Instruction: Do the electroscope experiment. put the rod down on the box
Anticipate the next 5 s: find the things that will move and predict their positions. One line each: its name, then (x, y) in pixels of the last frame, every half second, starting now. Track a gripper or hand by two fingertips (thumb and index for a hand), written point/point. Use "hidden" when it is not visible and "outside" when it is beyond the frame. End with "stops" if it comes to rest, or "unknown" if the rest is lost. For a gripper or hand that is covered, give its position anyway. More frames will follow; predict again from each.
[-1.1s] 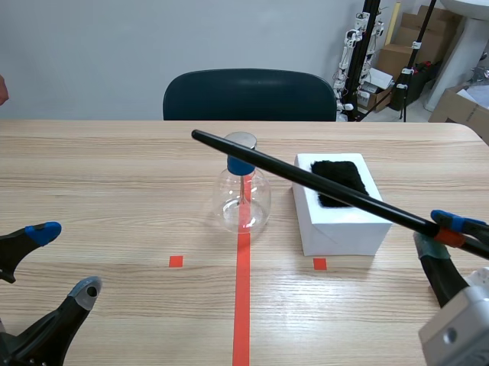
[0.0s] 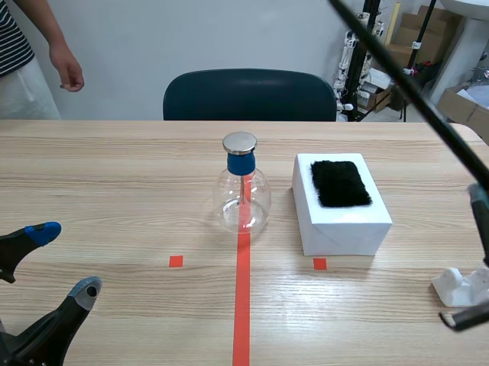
black rod with red band: (429, 113) (480, 90) (472, 155) (469, 188) (456, 216) (450, 225) (440, 231) (429, 240) (440, 238) (429, 237) (430, 237)
human hand: (62, 86)/(70, 90) (79, 93)/(86, 96) (84, 93)/(90, 97) (79, 95)/(86, 98) (79, 95)/(86, 98) (80, 95)/(86, 98) (81, 94)/(87, 97) (83, 92)/(89, 96) (83, 92)/(89, 97) (83, 93)/(89, 97) (70, 94)/(76, 98)
robot's right gripper: outside outside (487, 176)/outside (484, 205)/outside (467, 231)/(477, 228) (459, 236)/(469, 233) (440, 233)/(449, 230) (431, 250)/(440, 249) (433, 239)/(465, 237) (418, 242)/(481, 237) (418, 241)/(481, 237)

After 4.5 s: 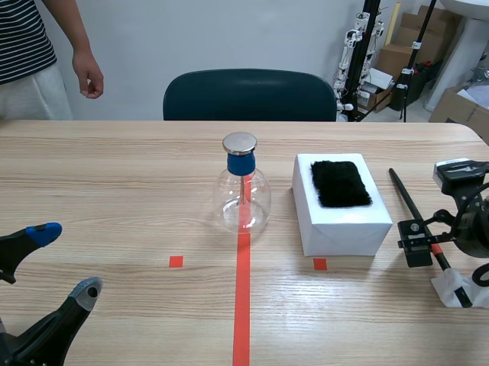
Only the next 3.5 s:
human hand: (83, 93)/(89, 97) (70, 94)/(76, 98) (57, 95)/(63, 99) (1, 95)/(7, 99) outside outside outside outside

